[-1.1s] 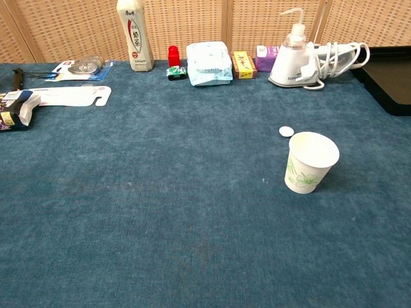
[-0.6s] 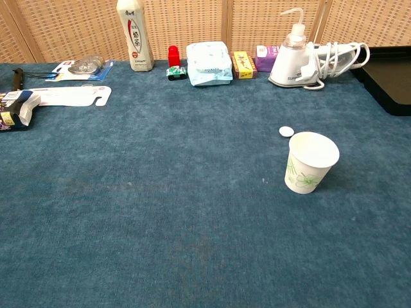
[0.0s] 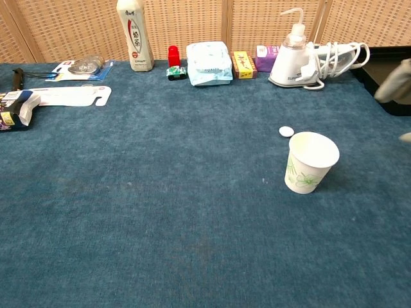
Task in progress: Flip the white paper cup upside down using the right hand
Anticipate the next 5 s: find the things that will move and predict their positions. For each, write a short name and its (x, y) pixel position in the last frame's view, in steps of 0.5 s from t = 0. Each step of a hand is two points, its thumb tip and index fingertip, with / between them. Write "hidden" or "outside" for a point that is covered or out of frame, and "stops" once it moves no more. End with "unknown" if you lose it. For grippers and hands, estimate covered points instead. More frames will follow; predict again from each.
white paper cup: (310, 163) (310, 163) (310, 163) (310, 161) (310, 163) (303, 154) (300, 139) (324, 143) (332, 144) (333, 145) (332, 141)
five-fingered robot hand: (400, 138)/(377, 98) (359, 153)/(333, 107) (327, 165)/(301, 120) (314, 170)/(290, 128) (309, 172)/(292, 137) (303, 158)/(295, 127) (303, 138)/(299, 109) (330, 148)/(320, 117) (341, 153)/(318, 113) (344, 158)/(302, 126) (338, 154)/(303, 128)

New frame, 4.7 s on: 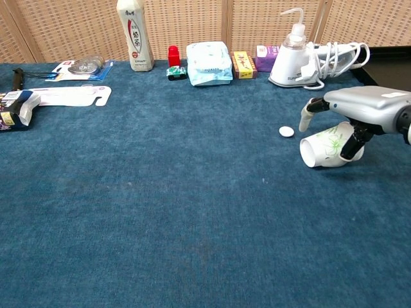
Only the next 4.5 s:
white paper cup: (333, 145) (331, 139) (320, 127) (299, 114) (287, 108) (287, 108) (295, 116) stops
five-fingered robot hand: (341, 158)/(302, 130) (336, 151)/(303, 127) (315, 132)/(298, 111) (284, 105)/(286, 87) (275, 96)/(281, 81) (275, 96)/(282, 81) (282, 100)/(290, 70) (310, 80)/(310, 49) (364, 94)/(361, 66) outside

